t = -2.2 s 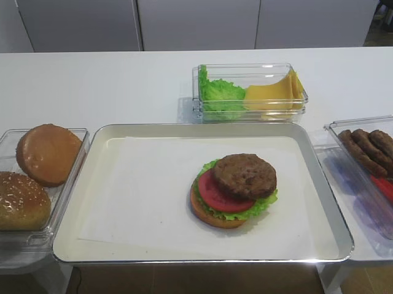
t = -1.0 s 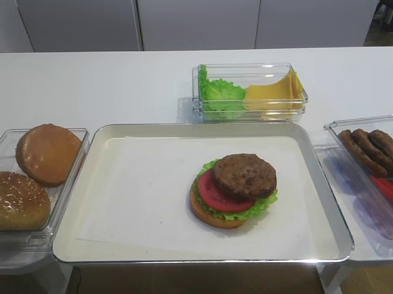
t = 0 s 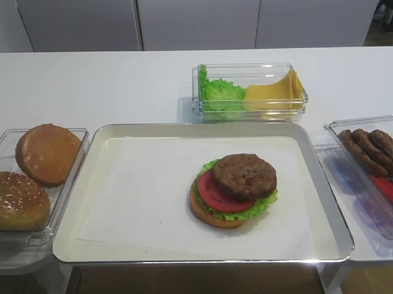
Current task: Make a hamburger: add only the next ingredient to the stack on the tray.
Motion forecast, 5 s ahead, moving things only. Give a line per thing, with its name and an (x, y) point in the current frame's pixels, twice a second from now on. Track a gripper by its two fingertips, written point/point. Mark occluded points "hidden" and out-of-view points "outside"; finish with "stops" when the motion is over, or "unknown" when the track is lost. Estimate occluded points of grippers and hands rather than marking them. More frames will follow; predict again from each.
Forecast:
sesame top bun: hidden hidden hidden hidden hidden (19, 149) (114, 135) (208, 122) (254, 129) (251, 140) (249, 148)
robot's left gripper: outside outside outside outside outside outside (14, 34)/(16, 29) (185, 87)/(189, 84) (236, 118)/(240, 114) (231, 129)/(234, 124) (229, 143)/(231, 139)

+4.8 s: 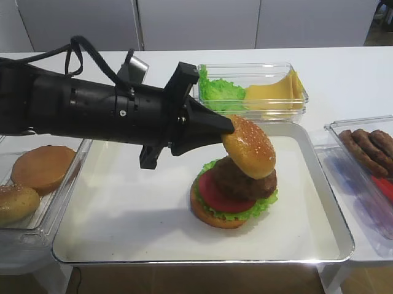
sesame top bun: (249, 146) (250, 151) (250, 156) (252, 160) (252, 161) (251, 158) (250, 160) (249, 163) (247, 170) (238, 178) (239, 178)
robot's left gripper: (229, 134)/(232, 130) (228, 146)/(231, 142) (230, 146)/(233, 142) (232, 148)/(236, 141) (231, 151)/(236, 142) (227, 157)/(237, 140) (226, 162)/(238, 144) (223, 158)/(234, 139) (215, 172)/(229, 152) (197, 177)/(212, 155) (176, 174)/(194, 157)

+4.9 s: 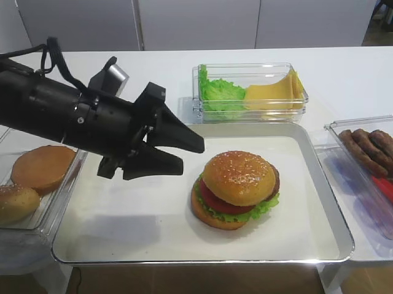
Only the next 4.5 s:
robot's left gripper: (184, 171)/(201, 152) (96, 191)/(121, 185) outside outside outside outside outside outside outside outside

